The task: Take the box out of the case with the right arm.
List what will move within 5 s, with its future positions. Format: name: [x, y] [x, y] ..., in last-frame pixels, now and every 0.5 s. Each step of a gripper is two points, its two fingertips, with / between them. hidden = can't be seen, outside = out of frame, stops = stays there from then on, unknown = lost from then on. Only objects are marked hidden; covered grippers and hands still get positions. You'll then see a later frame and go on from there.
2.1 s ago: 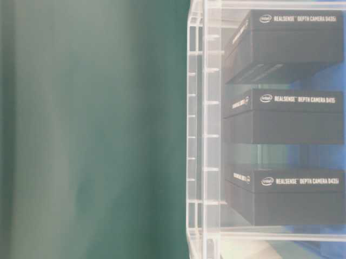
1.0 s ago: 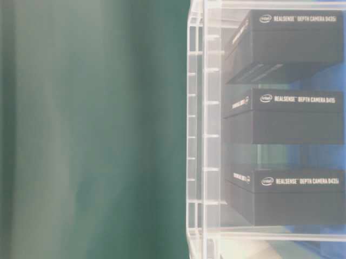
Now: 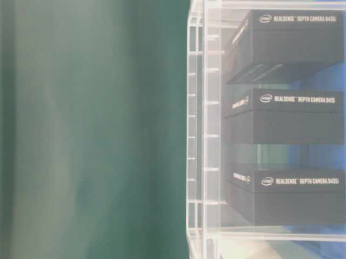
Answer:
robot's right gripper: outside outside outside outside outside outside outside outside [123, 10]/outside [125, 104]/[129, 39] [128, 156]/[136, 91]

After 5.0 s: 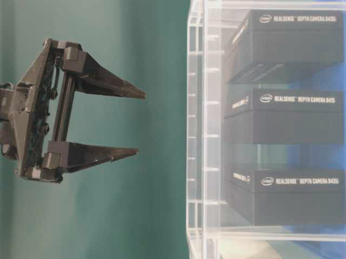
black RealSense D415 box: [285, 117] [285, 117] [285, 117] [285, 117] [285, 117] [285, 117] [285, 117] [285, 117] [285, 118] [285, 117] [265, 112]
robot's right gripper: [128, 157]/[136, 91] [128, 157]/[136, 91] [128, 157]/[136, 91] [128, 157]/[136, 92] [128, 159]/[137, 93] [132, 159]/[140, 94] [168, 164]/[174, 99] [210, 158]/[214, 95] [265, 158]/[266, 95] [270, 157]/[272, 94] [262, 141]/[262, 95]

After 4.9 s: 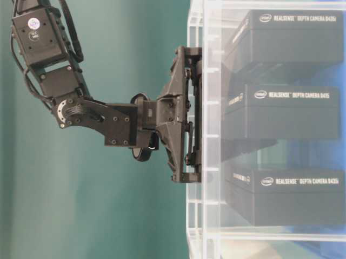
black RealSense D415 box: [281, 112] [199, 110] [119, 109] [95, 110] [94, 110] [94, 110] [94, 110] [93, 110] [93, 110] [92, 109] [87, 106]
robot's right gripper: [264, 143]/[264, 96] [195, 141]/[196, 94] [111, 139]/[114, 93] [95, 140]/[98, 93] [94, 139]/[98, 93] [94, 140]/[98, 93] [94, 139]/[98, 93] [95, 139]/[99, 93] [94, 139]/[98, 93] [94, 139]/[98, 93] [92, 139]/[96, 90]

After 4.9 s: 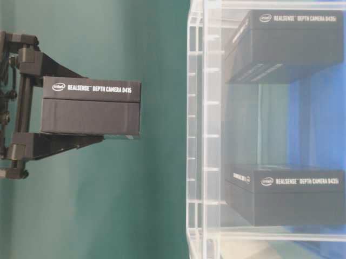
black RealSense D415 box: [91, 107] [69, 101] [49, 59] [141, 57] [234, 55] [327, 54] [334, 64] [339, 73] [344, 83] stops
robot's right gripper: [94, 137]/[97, 90] [79, 138]/[84, 78] [45, 119]/[57, 31] [120, 130]/[126, 42] [244, 132]/[250, 44] [336, 123]/[345, 35] outside outside [169, 121]/[181, 10] [163, 113]/[174, 4] outside

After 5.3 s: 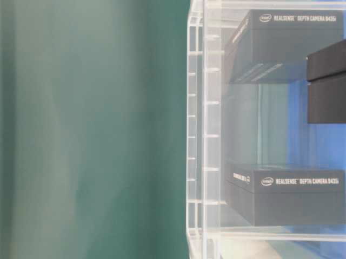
robot's right gripper: outside outside outside outside outside outside outside [146, 91]/[155, 31] [142, 182]/[155, 119] [161, 224]/[175, 157] [166, 225]/[179, 158]

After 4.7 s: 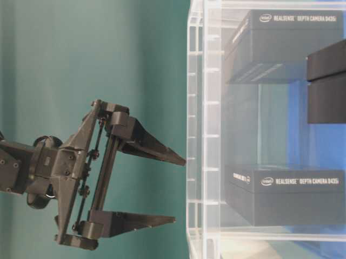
robot's right gripper: [163, 225]/[176, 158] [170, 226]/[183, 158] [168, 228]/[182, 161] [169, 227]/[182, 161] [168, 227]/[182, 161] [168, 227]/[182, 161] [175, 227]/[187, 161] [212, 219]/[221, 155] [249, 220]/[256, 156] [262, 223]/[270, 158] [265, 219]/[272, 167]

